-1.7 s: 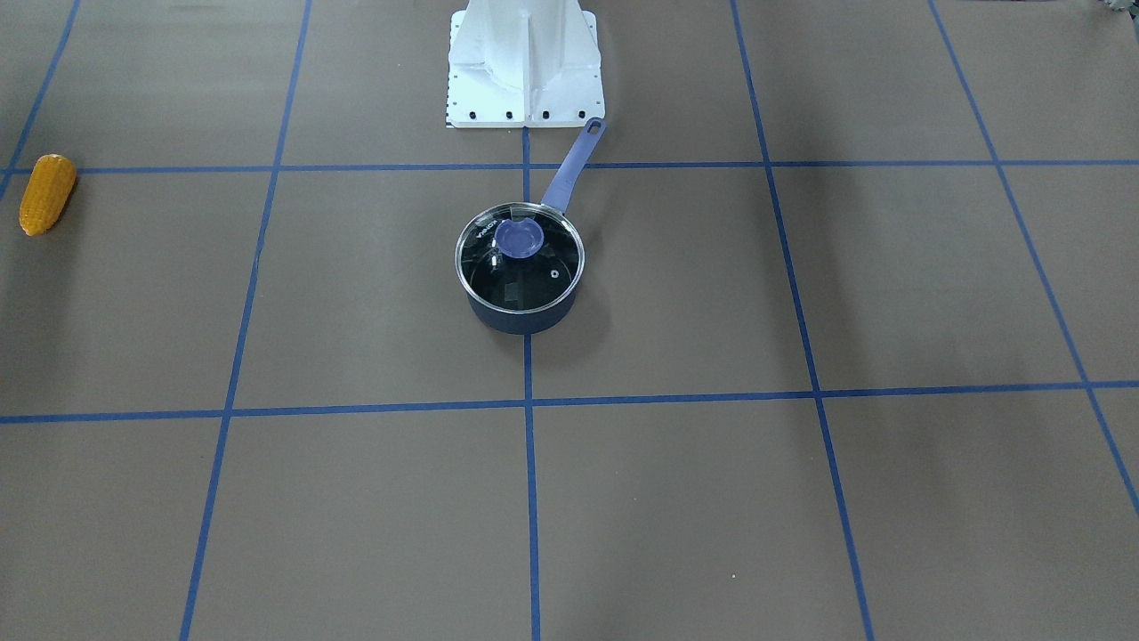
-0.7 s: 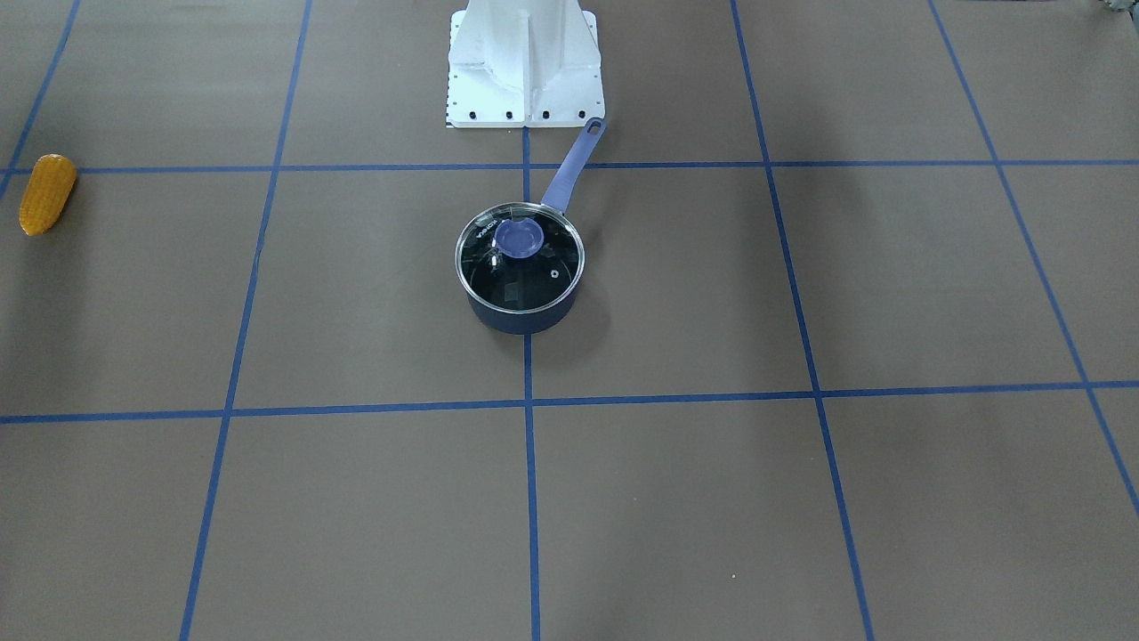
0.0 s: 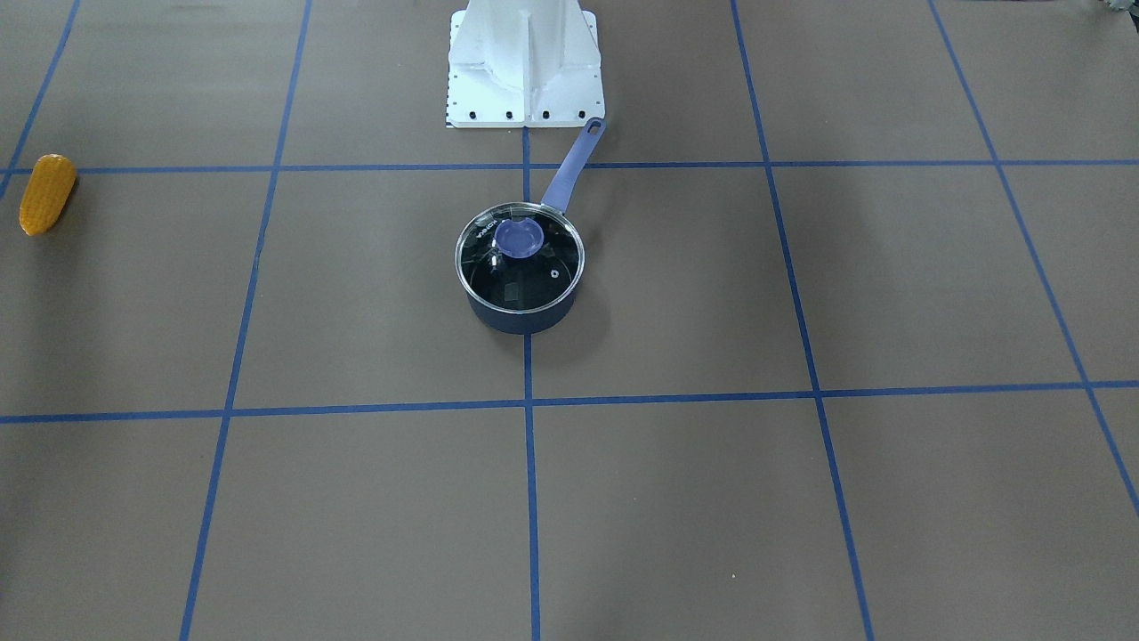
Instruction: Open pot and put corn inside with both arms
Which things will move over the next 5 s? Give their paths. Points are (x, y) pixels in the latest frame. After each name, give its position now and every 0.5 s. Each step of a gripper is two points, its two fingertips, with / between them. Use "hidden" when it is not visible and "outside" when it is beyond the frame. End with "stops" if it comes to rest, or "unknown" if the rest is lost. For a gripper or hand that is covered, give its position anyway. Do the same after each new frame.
glass lid with blue knob: (520, 255) (520, 255) (520, 255) (520, 255) (520, 255) (520, 255) (521, 255) (528, 254) (644, 252) (758, 251) (866, 258)
robot's left gripper: outside outside/(1077, 262) (943, 303)/(867, 286) (731, 269)/(659, 262) (595, 242)/(525, 240) (559, 237)/(492, 237) (554, 240)/(494, 241) (547, 237)/(500, 237) (617, 219)/(566, 215) (805, 240)/(752, 227) (944, 242)/(896, 222)

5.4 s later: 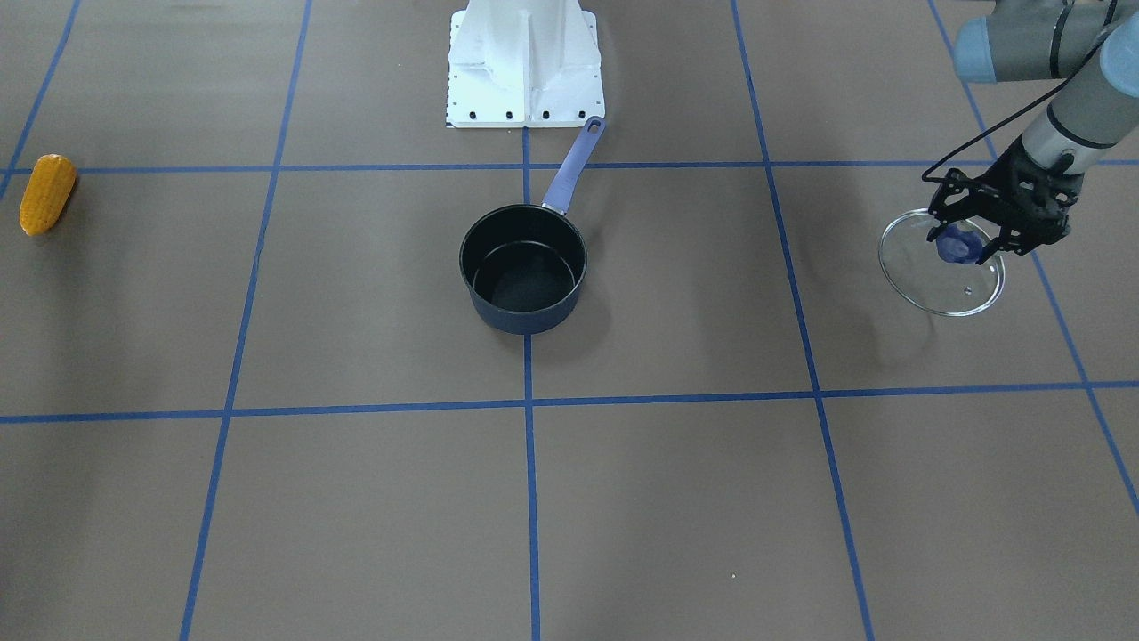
glass lid with blue knob: (941, 264) (943, 273) (944, 282) stops
yellow corn cob: (48, 194) (48, 194) (48, 194) (48, 194) (48, 194) (48, 194) (48, 194) (48, 194) (50, 194) (66, 200) (105, 231)
robot's left gripper: (973, 259)/(930, 238) (984, 279)/(944, 258) (984, 284)/(944, 263) (994, 287)/(937, 257) (1124, 284)/(1051, 260) outside outside outside outside stops
robot's right gripper: outside outside outside outside outside (21, 249)/outside (33, 206)/outside (61, 209)/outside (88, 209)/(31, 211) (90, 213)/(65, 215) (132, 253)/(108, 256)

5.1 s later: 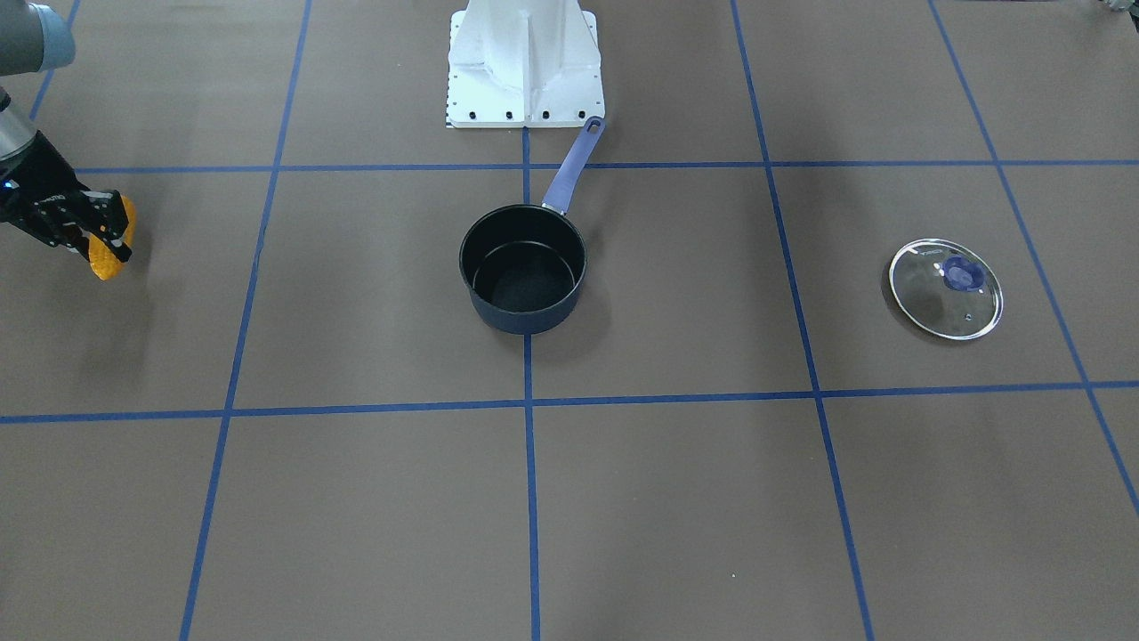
yellow corn cob: (112, 237) (207, 273) (300, 303) (381, 293) (461, 283) (527, 274) stops
robot's right gripper: (144, 266)/(120, 270) (248, 333)/(221, 335) (413, 318)/(384, 317) (531, 304)/(504, 302) (550, 312)/(485, 306) (414, 397)/(335, 393) (118, 425)/(25, 441) outside outside outside outside

